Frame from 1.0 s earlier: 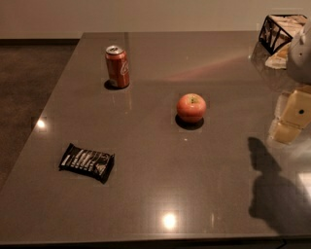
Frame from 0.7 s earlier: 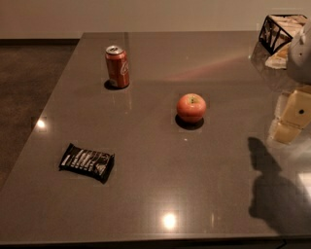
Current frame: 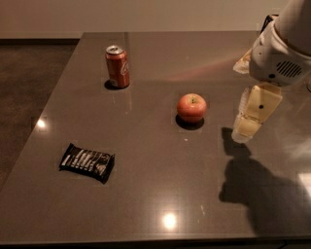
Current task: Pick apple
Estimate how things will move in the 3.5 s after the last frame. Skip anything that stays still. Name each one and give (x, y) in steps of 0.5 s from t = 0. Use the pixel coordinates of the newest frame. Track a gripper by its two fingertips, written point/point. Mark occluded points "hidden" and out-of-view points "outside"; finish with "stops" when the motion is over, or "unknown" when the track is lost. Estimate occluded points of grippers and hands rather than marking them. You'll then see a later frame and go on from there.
red apple: (191, 108) (191, 108) (191, 108) (191, 108) (191, 108) (191, 101) (190, 94) (190, 89)
gripper: (237, 139)/(234, 69) (207, 136)/(214, 74) (193, 137)/(205, 81) (183, 137)/(197, 90) (175, 132)/(188, 95) (176, 120)/(187, 87) (177, 109)/(186, 79) (178, 101)/(186, 73)

